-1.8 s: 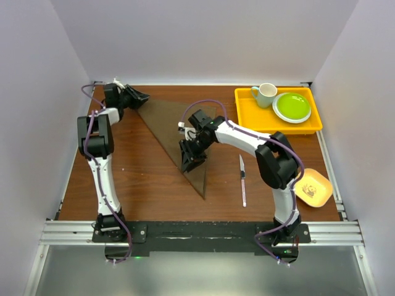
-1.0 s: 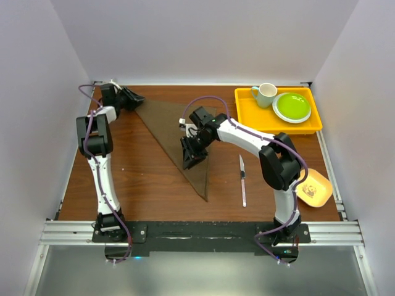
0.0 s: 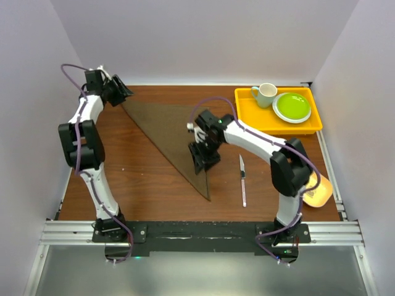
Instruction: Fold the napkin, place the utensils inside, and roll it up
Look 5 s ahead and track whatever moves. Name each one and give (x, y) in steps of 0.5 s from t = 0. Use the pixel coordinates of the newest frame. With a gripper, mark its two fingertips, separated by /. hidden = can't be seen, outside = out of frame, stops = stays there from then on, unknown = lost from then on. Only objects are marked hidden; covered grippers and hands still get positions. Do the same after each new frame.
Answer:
knife with pale handle: (243, 180) (243, 180) (243, 180) (243, 180) (243, 180) (243, 180) (243, 180) (242, 180) (238, 178) (186, 136) (164, 135)
robot's left gripper: (126, 99)/(133, 94) (141, 127)/(150, 123) (137, 135)/(143, 132) (130, 112)/(130, 112) (126, 109)/(126, 109) (121, 105)/(121, 105) (124, 112)/(128, 109) (137, 144)/(141, 141) (131, 130)/(137, 126) (129, 125)/(135, 120) (127, 130)/(132, 124)
robot's right gripper: (197, 174)/(205, 171) (186, 162)/(191, 161) (203, 191)/(209, 189) (191, 178)/(196, 177) (191, 184)/(194, 183) (200, 192)/(204, 191) (234, 174)/(253, 174) (241, 182)/(251, 183) (241, 183)/(241, 183) (190, 139)/(190, 139) (168, 142)/(168, 141)

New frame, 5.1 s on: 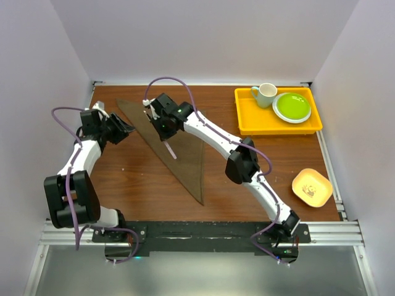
brown cloth napkin: (175, 138) (175, 138) (175, 138) (175, 138) (175, 138) (175, 138) (175, 138) (175, 138) (176, 139) (178, 141) (183, 145)
knife with pale handle: (160, 135) (156, 134) (154, 138) (154, 142) (154, 142) (154, 142) (154, 142) (154, 142) (154, 142) (156, 145) (161, 150)
robot's left gripper: (128, 134)/(134, 129) (128, 136)/(134, 131) (128, 136)/(134, 131) (128, 136)/(133, 131) (124, 140)/(132, 133) (123, 130)/(130, 124) (121, 119)/(127, 113) (117, 111)/(122, 106) (117, 105)/(119, 102) (119, 104)/(119, 104) (125, 106)/(125, 106)
robot's right gripper: (163, 139)/(164, 138) (157, 138)/(158, 138) (156, 141)/(156, 140) (156, 144)/(156, 143) (154, 146)/(160, 142) (188, 146)/(194, 142) (193, 176)/(193, 176) (190, 180)/(190, 180) (192, 185)/(192, 185) (196, 191)/(196, 191) (215, 190)/(215, 190)

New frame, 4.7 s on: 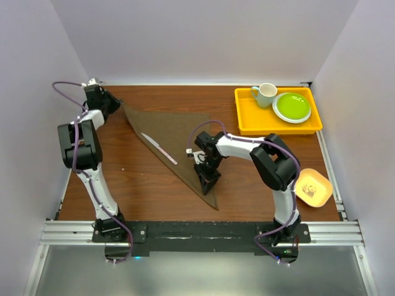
brown cloth napkin: (180, 143) (186, 147) (191, 150) stops
knife with pale handle: (159, 149) (163, 151) (165, 153) stops
robot's left gripper: (121, 102)/(121, 102) (134, 119)/(134, 119) (149, 139)/(149, 139) (167, 141)/(167, 141) (173, 145)/(173, 145) (170, 152)/(178, 151) (161, 135)/(164, 134) (161, 140)/(163, 139) (157, 139)/(159, 138) (158, 142)/(159, 141) (157, 143)/(159, 142)
robot's right gripper: (205, 193)/(205, 193) (221, 182)/(221, 182) (215, 161)/(215, 161) (221, 173)/(221, 173) (221, 174)/(221, 174) (220, 175)/(220, 175) (197, 166)/(202, 166) (177, 156)/(184, 157) (177, 156)/(178, 156) (175, 158)/(175, 158) (173, 161)/(174, 162)

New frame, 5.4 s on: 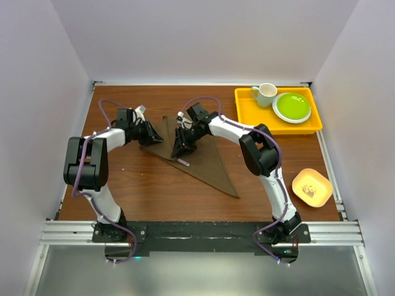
robot's left gripper: (161, 141)/(163, 140) (166, 125)/(167, 125) (166, 124)/(167, 124) (180, 122)/(187, 122) (235, 189)/(240, 194) (234, 197)/(241, 205) (239, 197)/(241, 199) (235, 176)/(235, 176) (217, 157)/(221, 159) (234, 187)/(242, 195) (237, 193)/(242, 199)
robot's right gripper: (171, 157)/(175, 158) (171, 151)/(176, 152) (168, 164)/(171, 165) (218, 135)/(235, 137) (266, 149)/(287, 155) (263, 157)/(284, 163) (260, 157)/(281, 162) (254, 156)/(275, 161) (247, 146)/(267, 152) (254, 149)/(275, 154) (256, 152)/(277, 158)

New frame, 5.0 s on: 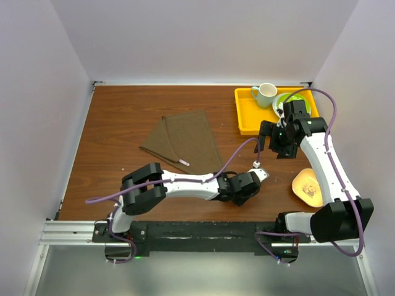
brown cloth napkin: (192, 152) (192, 152) (190, 149) (184, 144) (181, 140) stops
robot's left gripper: (238, 193)/(243, 199) (236, 194)/(239, 197) (231, 179)/(231, 179) (184, 143)/(184, 143) (160, 134)/(160, 134) (156, 133)/(156, 133) (153, 136)/(153, 136) (151, 138)/(151, 138) (144, 135)/(151, 134) (156, 148)/(156, 148) (153, 146)/(153, 146)
robot's right gripper: (256, 151)/(277, 157) (254, 154)/(275, 160) (251, 154)/(271, 160) (241, 144)/(260, 149) (229, 138)/(248, 142) (215, 138)/(233, 140) (196, 142)/(214, 145) (189, 142)/(205, 144) (184, 138)/(199, 141) (191, 138)/(199, 140) (196, 140)/(204, 141)

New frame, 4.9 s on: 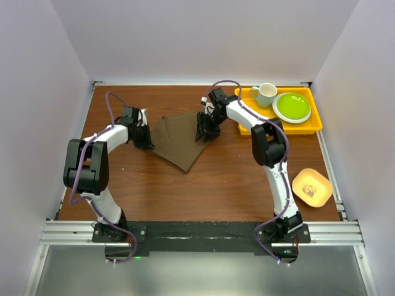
robot's left gripper: (153, 147)/(153, 147) (153, 143)/(153, 143) (157, 144)/(157, 144) (157, 148)/(157, 148) (147, 134)/(154, 131) (128, 148)/(140, 139) (110, 156)/(121, 142) (110, 162)/(120, 147) (131, 168)/(140, 154) (151, 167)/(156, 153) (155, 153)/(159, 142)
robot's right gripper: (196, 140)/(204, 141) (194, 141)/(205, 142) (177, 145)/(184, 144) (173, 164)/(178, 164) (168, 153)/(184, 149) (169, 167)/(178, 151) (171, 168)/(177, 152) (171, 163)/(177, 151) (173, 159)/(174, 156) stops

